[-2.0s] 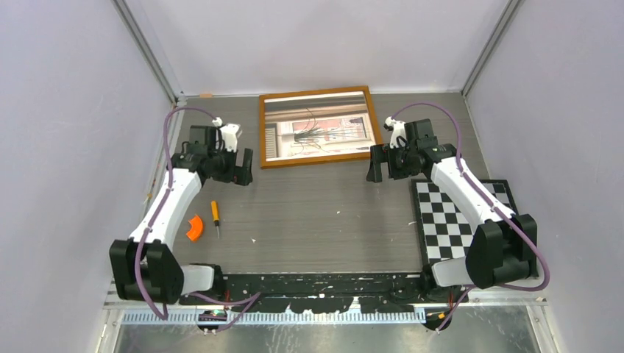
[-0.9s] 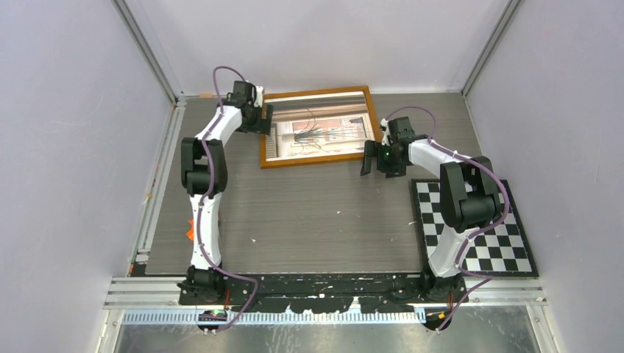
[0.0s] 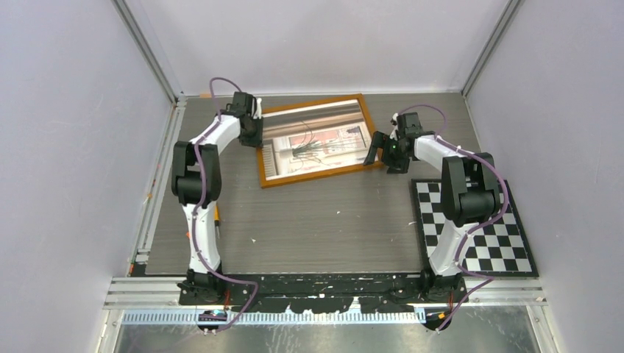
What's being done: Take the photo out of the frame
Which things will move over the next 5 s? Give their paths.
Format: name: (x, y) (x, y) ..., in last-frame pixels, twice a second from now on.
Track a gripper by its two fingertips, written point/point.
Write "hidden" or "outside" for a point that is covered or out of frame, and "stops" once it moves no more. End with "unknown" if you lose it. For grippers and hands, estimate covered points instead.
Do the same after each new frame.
wooden picture frame: (317, 139) (319, 156) (319, 156) (318, 156) (318, 161) (320, 168) stops
robot's left gripper: (258, 146)/(263, 146) (257, 175)/(280, 178) (259, 122)/(281, 131) (263, 128)/(283, 136) (259, 146)/(277, 155) (264, 186)/(281, 195) (270, 189)/(289, 201) (303, 190)/(310, 218) (320, 204)/(319, 228) (323, 222)/(323, 224) (329, 217)/(329, 221)
robot's right gripper: (366, 164)/(388, 171) (370, 163)/(392, 171) (370, 177)/(391, 186) (358, 176)/(379, 186) (356, 163)/(376, 172) (356, 145)/(376, 154) (351, 138)/(370, 146) (357, 143)/(377, 151) (363, 167)/(382, 178) (365, 170)/(382, 182) (361, 178)/(377, 192)

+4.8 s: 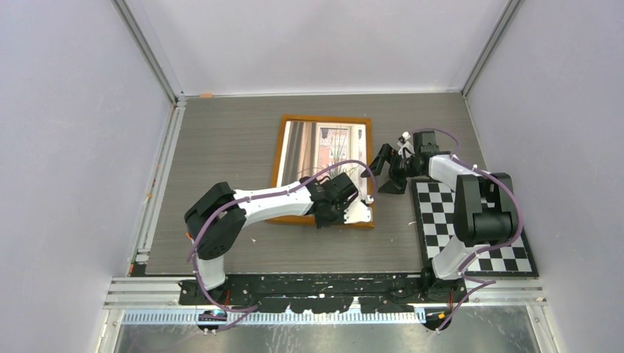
wooden picture frame: (323, 171) (323, 168) (323, 166) (327, 161) (348, 147) (368, 133) (350, 135) (337, 141) (329, 143) (315, 148) (307, 152)
robot's left gripper: (327, 219)/(328, 223) (331, 214)/(331, 218) (334, 214)/(334, 218) (329, 193)/(334, 213) (298, 154)/(314, 179) (268, 149)/(289, 168) (253, 143)/(274, 164) (254, 131)/(272, 157) (247, 133)/(273, 123) (257, 138)/(275, 117) (262, 146)/(277, 127)
robot's right gripper: (362, 176)/(378, 189) (357, 178)/(368, 194) (356, 176)/(361, 190) (357, 176)/(359, 180) (370, 149)/(374, 152) (386, 130)/(392, 131) (361, 134)/(366, 130) (349, 150)/(353, 144) (340, 154)/(345, 147) (321, 162)/(325, 156) (308, 169)/(312, 163)

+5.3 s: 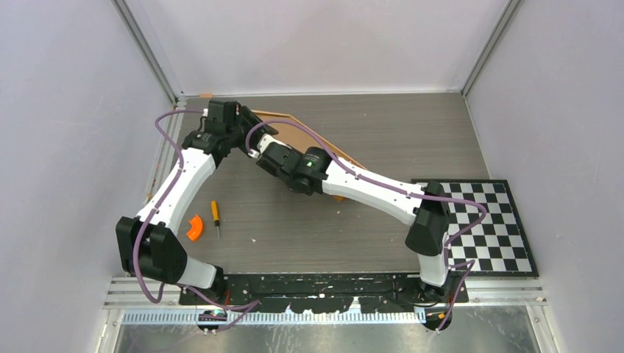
wooden picture frame: (307, 153) (305, 159) (307, 180) (316, 201) (318, 196) stops
orange-handled screwdriver: (215, 216) (215, 216) (215, 216) (215, 216) (215, 216) (215, 216) (215, 216) (215, 216) (216, 216) (238, 190) (252, 178)
robot's left gripper: (266, 144)/(275, 131) (262, 148)/(266, 143) (265, 174)/(269, 170) (272, 190)/(275, 187) (274, 181)/(278, 178) (254, 164)/(274, 157) (202, 144)/(230, 150) (202, 205)/(222, 206) (208, 212)/(222, 211) (232, 196)/(235, 195) (255, 135)/(256, 133)
robot's right gripper: (306, 170)/(310, 164) (287, 200)/(303, 172) (324, 155)/(345, 146) (331, 145)/(349, 147) (337, 145)/(354, 149) (343, 172)/(363, 170) (347, 182)/(367, 177) (348, 189)/(367, 184) (347, 191)/(365, 186) (338, 182)/(356, 181) (297, 158)/(312, 155)

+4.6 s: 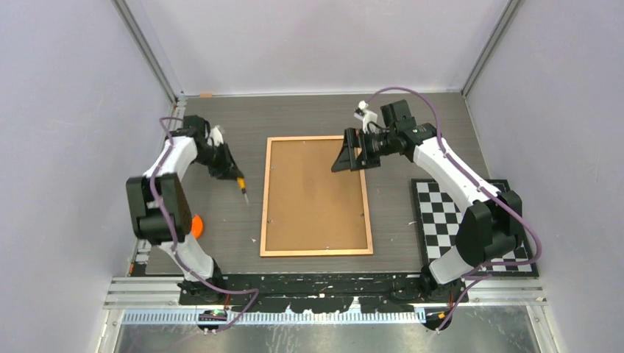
orange-handled screwdriver: (242, 185) (255, 176) (267, 168) (279, 162) (282, 181) (282, 189) (279, 187) (271, 184) (269, 187) (268, 193) (266, 198)
robot's left gripper: (240, 178)/(242, 177) (258, 135)/(260, 133) (266, 136)/(267, 135) (262, 149)/(272, 148) (272, 173)/(280, 174) (278, 183)/(282, 183) (278, 182)/(280, 182) (266, 178)/(269, 178) (264, 181)/(267, 181) stops
robot's right gripper: (333, 171)/(349, 170) (287, 162)/(300, 158) (280, 167)/(281, 166) (289, 178)/(289, 178) (295, 199)/(296, 199) (296, 201)/(296, 201) (295, 194)/(301, 182) (333, 172)/(347, 155) (346, 185)/(354, 166) (366, 179)/(374, 160) (372, 178)/(380, 159)

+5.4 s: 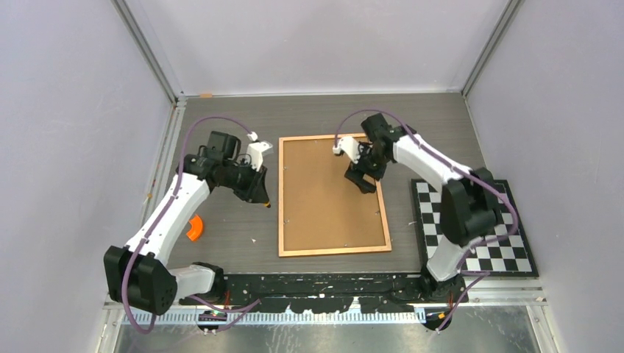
wooden picture frame: (331, 193) (330, 193) (330, 191) (327, 184) stops
orange-handled screwdriver: (265, 203) (271, 202) (264, 193) (266, 192) (270, 192) (273, 194) (276, 198) (277, 199) (275, 184) (274, 164) (274, 181)
robot's left gripper: (265, 197)/(268, 199) (271, 198)/(274, 200) (263, 189)/(266, 191) (262, 184)/(265, 186) (270, 188)/(273, 191) (272, 188)/(275, 191) (275, 192)/(278, 195) (279, 199)/(281, 202) (267, 178)/(271, 181) (275, 155)/(278, 157) (273, 183)/(275, 186)
robot's right gripper: (362, 192)/(370, 172) (345, 249)/(346, 225) (342, 251)/(343, 230) (331, 235)/(334, 216) (347, 230)/(353, 208) (352, 238)/(355, 222) (352, 236)/(354, 225) (352, 235)/(353, 230) (352, 235)/(353, 230) (353, 242)/(353, 237) (353, 242)/(353, 238)

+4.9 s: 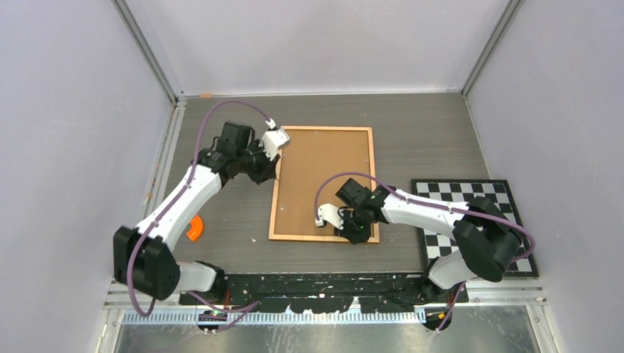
orange-handled screwdriver: (273, 176) (277, 194) (279, 200) (279, 199) (281, 194) (283, 174) (285, 155) stops
robot's left gripper: (273, 171)/(275, 175) (277, 197)/(279, 200) (275, 199)/(277, 202) (281, 196)/(283, 200) (285, 193)/(288, 196) (286, 166)/(289, 169) (284, 144)/(287, 147) (286, 139)/(290, 141) (287, 139)/(290, 142) (285, 145)/(288, 147) (289, 145)/(292, 147)

